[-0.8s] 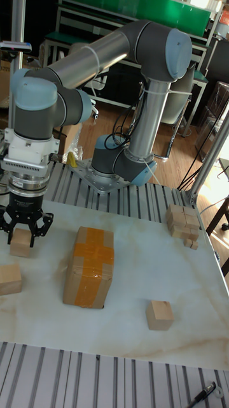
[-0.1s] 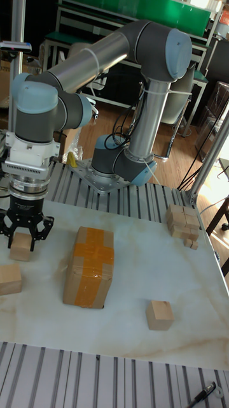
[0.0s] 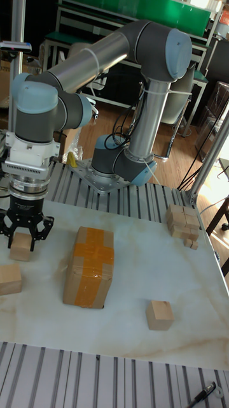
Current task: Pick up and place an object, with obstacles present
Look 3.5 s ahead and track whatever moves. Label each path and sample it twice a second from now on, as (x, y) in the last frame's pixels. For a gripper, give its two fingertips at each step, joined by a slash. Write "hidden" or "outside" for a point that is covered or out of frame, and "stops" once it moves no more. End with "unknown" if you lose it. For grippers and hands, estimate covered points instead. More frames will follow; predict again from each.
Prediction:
wooden cube: (21, 247) (21, 248) (22, 249) (22, 250) (22, 252) (22, 253) stops
black two-finger gripper: (10, 247)/(32, 251) (10, 249)/(32, 252) (10, 250)/(33, 253) (12, 247)/(33, 250) (15, 240)/(33, 242) (18, 232)/(32, 233) (24, 224)/(34, 226) (43, 211)/(46, 211)

